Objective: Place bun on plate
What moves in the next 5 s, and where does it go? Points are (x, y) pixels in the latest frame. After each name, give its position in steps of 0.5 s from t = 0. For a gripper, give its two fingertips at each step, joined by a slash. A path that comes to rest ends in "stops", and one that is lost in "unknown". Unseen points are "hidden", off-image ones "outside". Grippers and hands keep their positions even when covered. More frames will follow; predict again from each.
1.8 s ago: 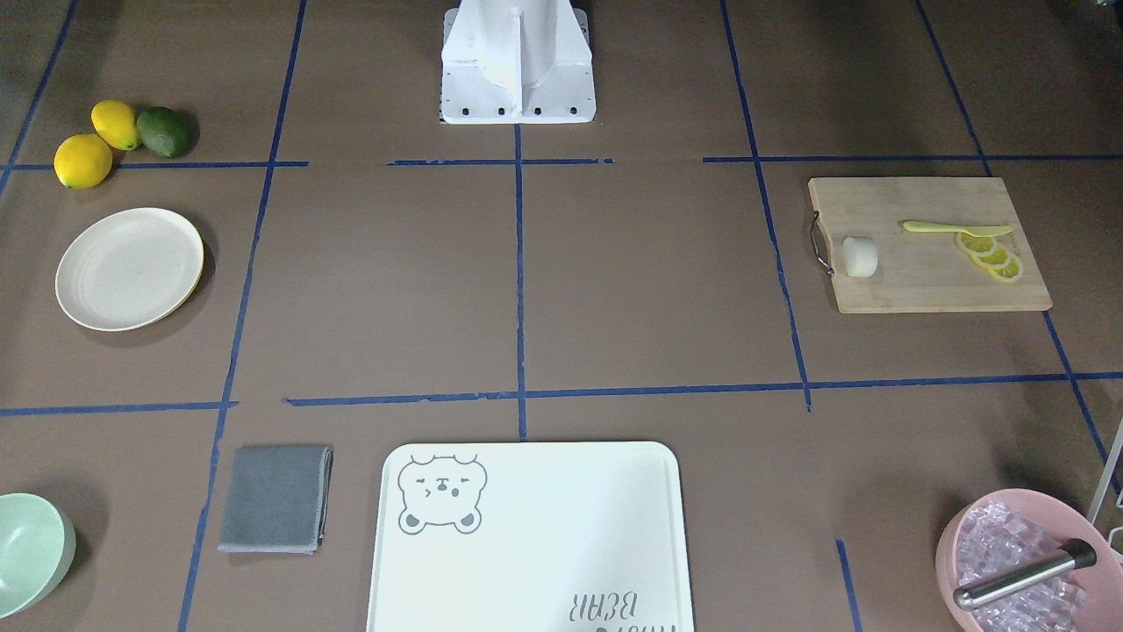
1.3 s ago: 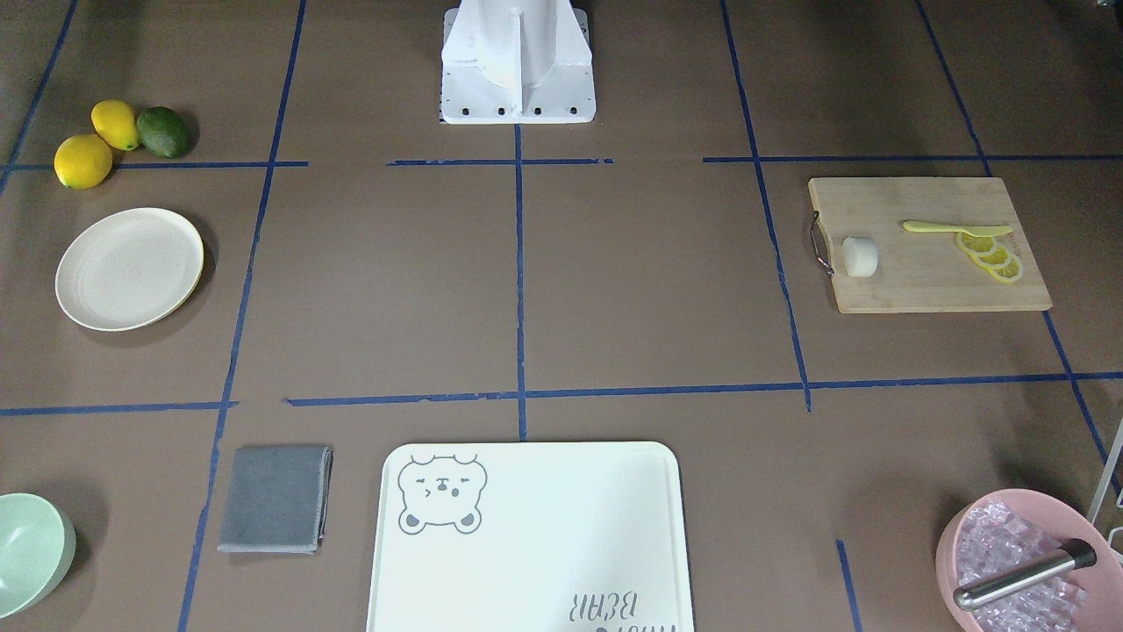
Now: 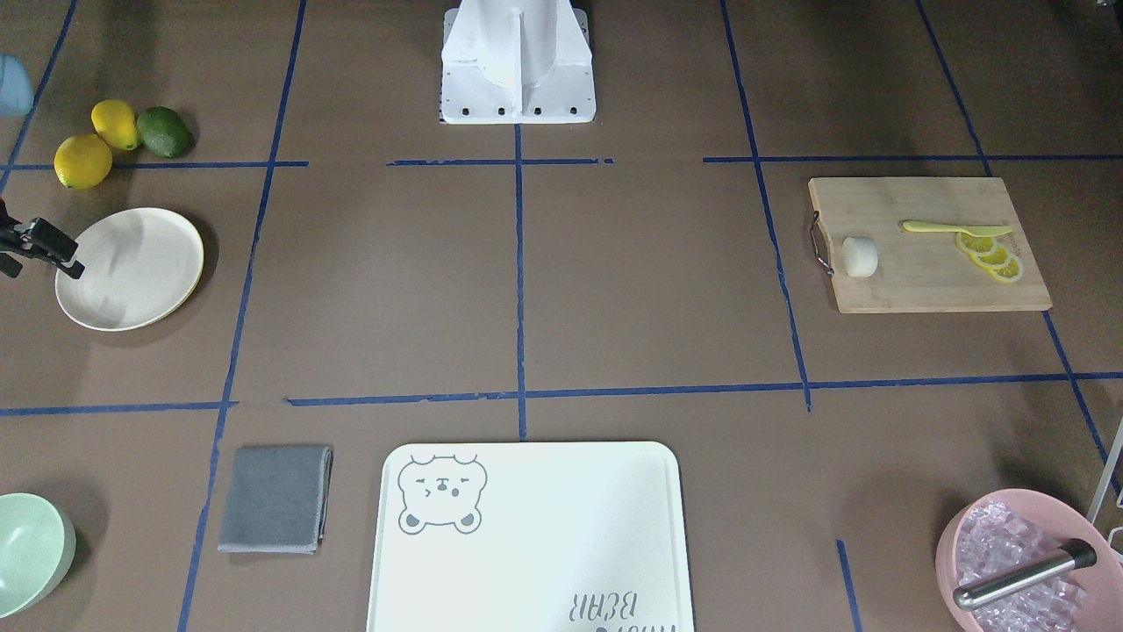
round white plate: (130, 269) (130, 269) (130, 269) (144, 261) (171, 254) (285, 269) (402, 270) (519, 270) stops
robot's left gripper: outside outside outside outside outside outside outside outside outside outside outside/(1115, 236)
robot's right gripper: (79, 275)/(21, 274) (93, 267)/(37, 265) (90, 267)/(51, 265) (76, 265)/(71, 265) (104, 249)/(101, 249) (237, 264)/(234, 264) (405, 258)/(403, 258) (461, 262)/(458, 262) (462, 261)/(458, 261) (476, 258)/(442, 259) (460, 255)/(404, 256)

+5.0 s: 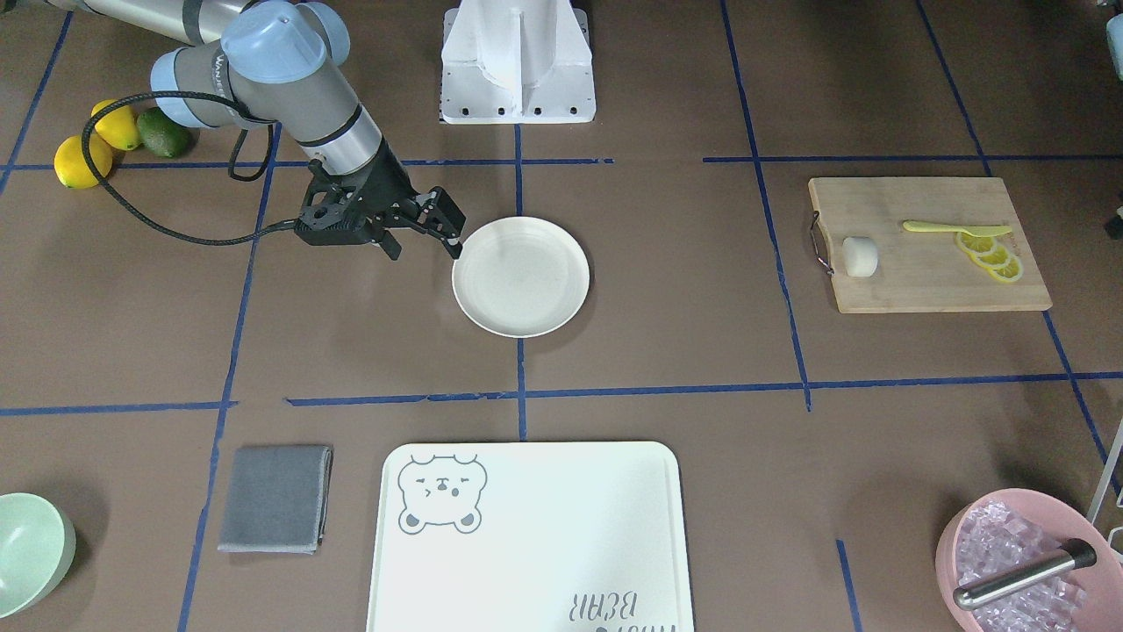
robot's left gripper: outside/(1109, 235) (1044, 230)/(981, 229) (924, 234)/(868, 237) (894, 252)/(839, 254) (889, 258)/(837, 259) (882, 252)/(831, 253) (875, 249)/(830, 250) (882, 247)/(842, 249) (876, 250)/(837, 251) (873, 251)/(839, 252) (861, 253)/(849, 253)
robot's right gripper: (457, 257)/(400, 258) (381, 280)/(314, 282) (285, 303)/(210, 308) (179, 310)/(96, 319) (91, 309)/(2, 322) (50, 303)/outside (28, 300)/outside stops

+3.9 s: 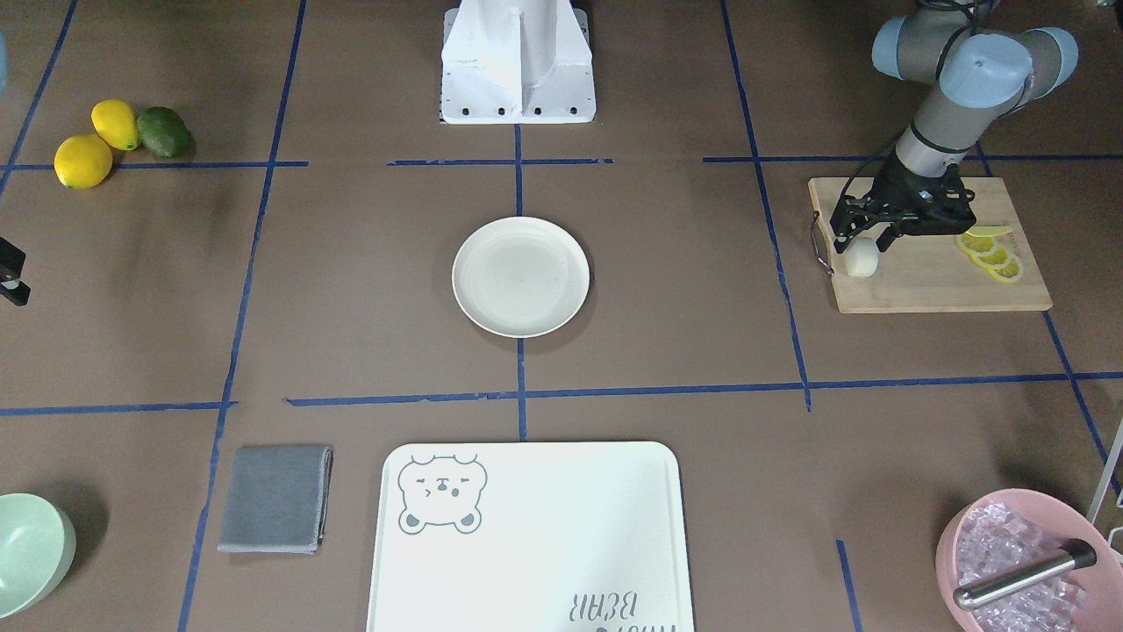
small white bun: (860, 256) (860, 256) (860, 256) (815, 254) (722, 249) (630, 244) (561, 254) (512, 262) stops
robot's left gripper: (877, 249)/(838, 250) (874, 251)/(838, 252) (863, 253)/(847, 254) (861, 249)/(849, 249) (801, 242)/(787, 243) (635, 236)/(621, 238) (544, 248)/(530, 250) (515, 257)/(499, 259) (522, 262)/(503, 264) (540, 258)/(493, 264) (562, 246)/(500, 252)
robot's right gripper: (24, 300)/outside (23, 299)/outside (22, 299)/outside (14, 298)/outside outside outside outside stops

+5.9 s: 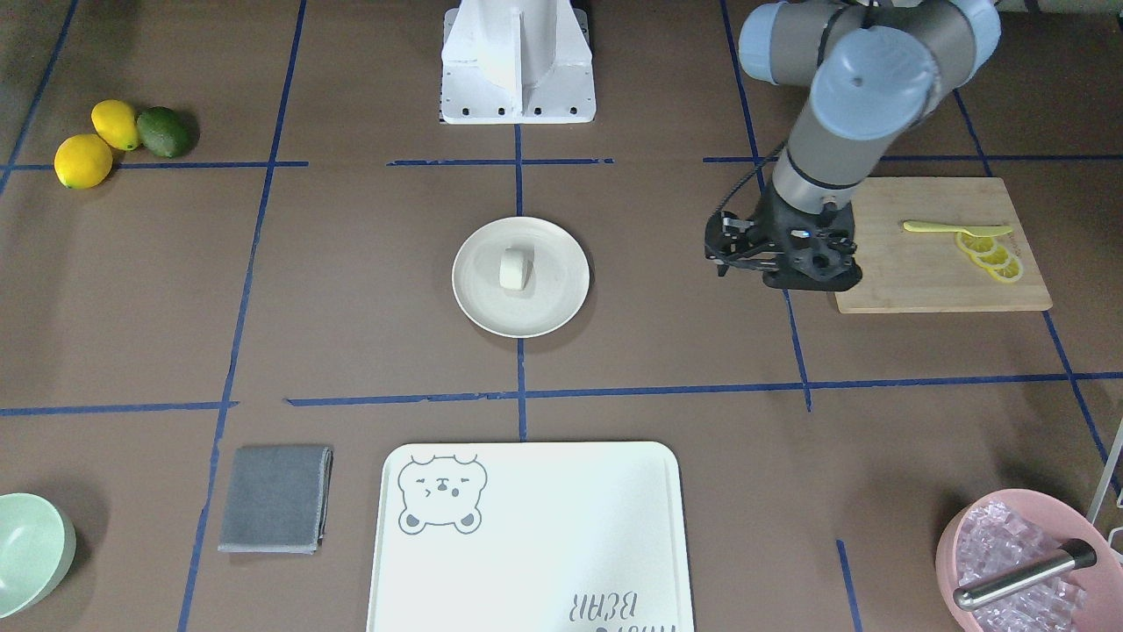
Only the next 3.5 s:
robot's left gripper: (789, 275)/(720, 271) (1001, 285)/(927, 273) outside/(1104, 233) outside outside outside outside outside

